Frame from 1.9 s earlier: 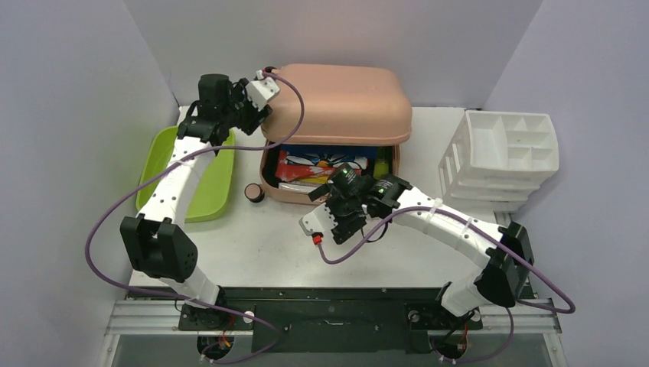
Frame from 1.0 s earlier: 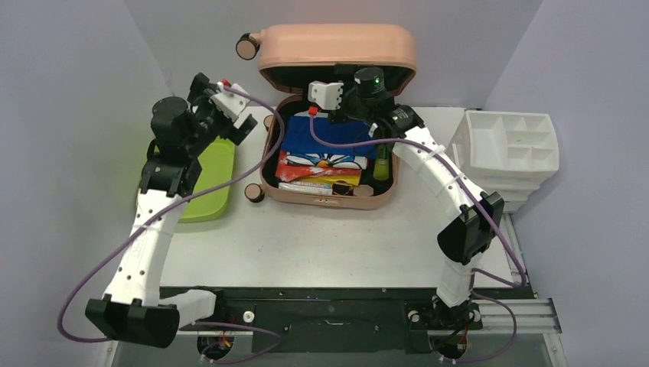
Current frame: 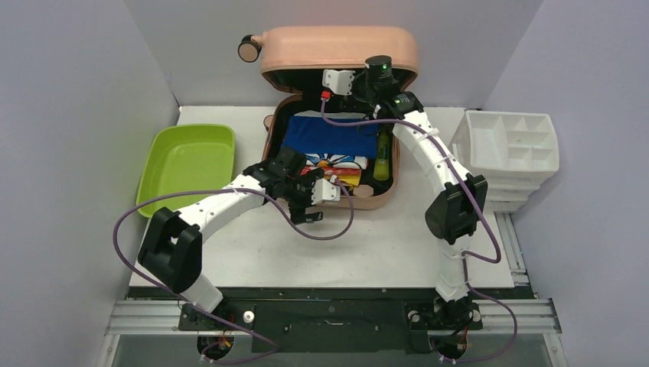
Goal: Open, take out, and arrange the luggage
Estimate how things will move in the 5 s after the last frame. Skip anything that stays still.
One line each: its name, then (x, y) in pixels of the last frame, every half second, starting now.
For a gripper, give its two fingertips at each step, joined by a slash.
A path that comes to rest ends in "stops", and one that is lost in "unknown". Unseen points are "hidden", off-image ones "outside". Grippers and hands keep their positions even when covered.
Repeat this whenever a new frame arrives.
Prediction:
pink hard-shell suitcase: (334, 117) (332, 122) (331, 134) (331, 140) (331, 134) (332, 131) (331, 126) (330, 119) (329, 114) stops
folded blue towel: (330, 138) (330, 140) (332, 148) (332, 157) stops
robot's left gripper: (315, 193)/(314, 221) (318, 201)/(317, 205) (327, 222)/(326, 225) (321, 226)/(313, 245) (313, 197)/(306, 229) (299, 112)/(308, 146) (298, 75)/(314, 106) (304, 66)/(321, 94) (304, 73)/(322, 98) (289, 103)/(307, 127) (230, 153)/(252, 177)
robot's right gripper: (362, 91)/(369, 57) (363, 100)/(367, 66) (363, 125)/(364, 89) (361, 134)/(360, 97) (362, 106)/(364, 70) (363, 102)/(367, 66) (367, 121)/(367, 87) (375, 150)/(376, 115) (381, 163)/(396, 129) (388, 160)/(413, 130) (389, 183)/(412, 152)

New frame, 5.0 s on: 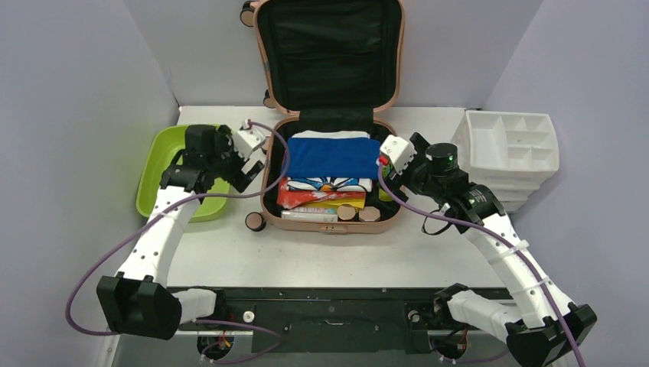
green plastic tray: (187, 172) (187, 172) (187, 172) (187, 172) (190, 172) (193, 170) (200, 153) (197, 153) (196, 163) (201, 171) (205, 177)
robot's left gripper: (231, 151)/(253, 175) (200, 193)/(211, 223) (203, 223)/(207, 240) (210, 210)/(212, 216) (198, 207)/(204, 230) (221, 212)/(222, 214) (232, 170)/(234, 171) (241, 141)/(243, 141) (245, 152)/(248, 152) (239, 141)/(260, 143) (220, 139)/(248, 151)

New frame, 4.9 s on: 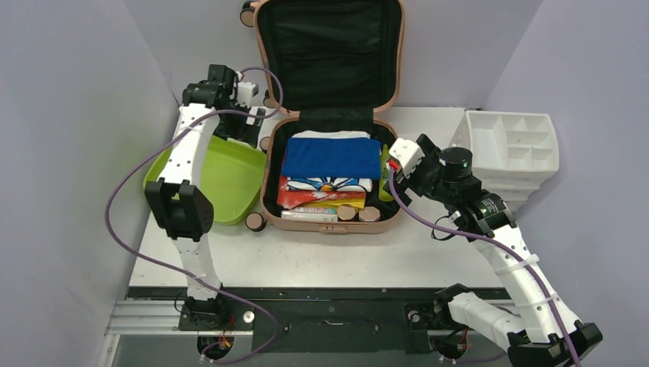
robot's left gripper: (227, 139)/(256, 146) (210, 192)/(216, 222) (225, 199)/(220, 227) (232, 202)/(232, 208) (248, 195)/(249, 201) (236, 151)/(254, 175) (245, 156)/(266, 158) (255, 169)/(272, 161) (267, 174)/(279, 163) (268, 173)/(282, 165) (253, 119)/(273, 124)

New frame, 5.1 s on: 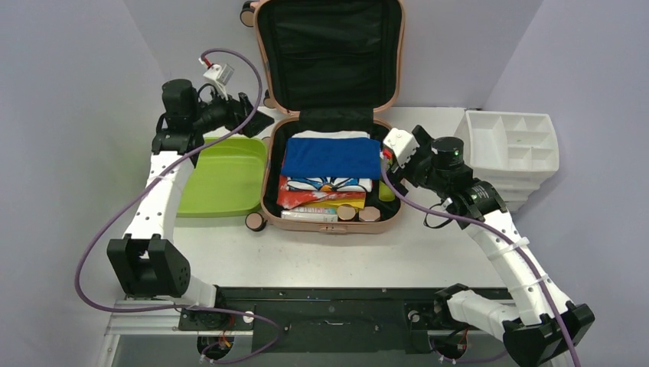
robot's left gripper: (254, 110)/(274, 119) (222, 108)/(252, 115) (219, 119)/(248, 120) (219, 120)/(246, 119) (221, 122)/(247, 120) (223, 122)/(249, 119) (224, 123)/(249, 120) (231, 132)/(253, 125) (262, 146)/(281, 134) (272, 149)/(288, 133) (260, 146)/(272, 126)
robot's right gripper: (387, 175)/(409, 144) (335, 170)/(341, 137) (289, 183)/(288, 156) (291, 185)/(289, 162) (296, 176)/(295, 155) (296, 176)/(295, 154) (291, 179)/(289, 157) (293, 166)/(292, 162) (298, 159)/(298, 156) (306, 163)/(306, 161) (297, 156)/(298, 153)

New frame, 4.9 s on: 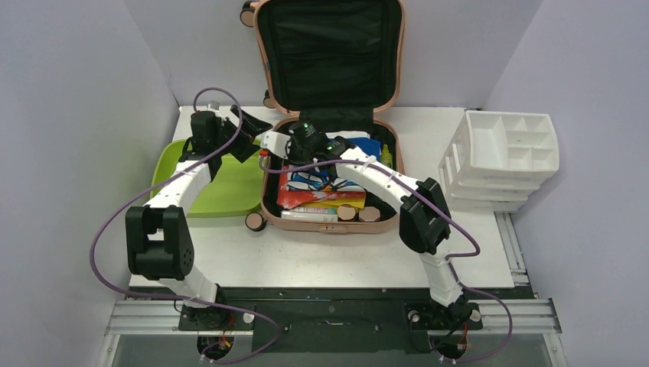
folded blue towel: (335, 157) (335, 155) (335, 155) (335, 155) (335, 156) (333, 157) (331, 158) (331, 157) (326, 158) (307, 163) (279, 166)
robot's left gripper: (260, 146)/(272, 125) (277, 160)/(290, 140) (283, 155)/(296, 135) (291, 155)/(302, 135) (293, 154)/(304, 136) (296, 156)/(306, 138) (299, 156)/(306, 147) (303, 159)/(304, 158) (290, 150)/(291, 149) (270, 160)/(272, 160) (239, 159)/(241, 159)
robot's right gripper: (298, 157)/(298, 154) (300, 155)/(301, 152) (300, 156)/(300, 153) (299, 160)/(300, 157) (298, 162)/(298, 159) (297, 177)/(301, 157) (338, 159)/(349, 131) (381, 167)/(400, 143) stops

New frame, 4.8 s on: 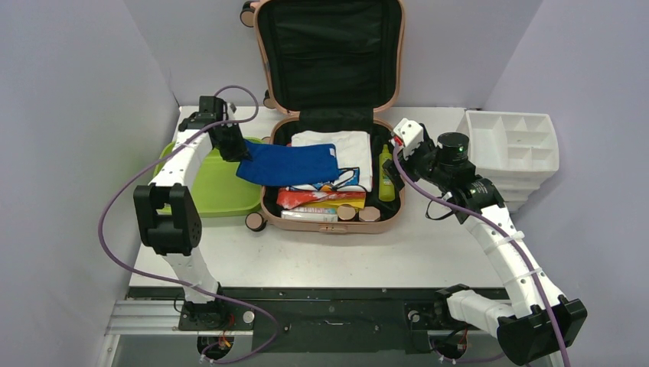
folded blue towel: (288, 164) (262, 169) (238, 175) (223, 185) (220, 186) stops
robot's left gripper: (250, 159)/(251, 159) (215, 161)/(216, 161) (209, 175)/(210, 175) (195, 175)/(197, 175) (186, 176)/(187, 177) (175, 175)/(187, 175) (165, 162)/(196, 160) (254, 135)/(279, 144) (256, 141)/(274, 138) (254, 142)/(270, 136) (253, 141)/(269, 134)
robot's right gripper: (383, 169)/(403, 146) (382, 170)/(401, 147) (381, 172)/(401, 149) (380, 173)/(400, 149) (380, 173)/(399, 150) (379, 174)/(398, 151) (378, 175)/(398, 151) (370, 190)/(381, 158) (316, 200)/(311, 176) (304, 191)/(299, 171) (303, 193)/(298, 176)

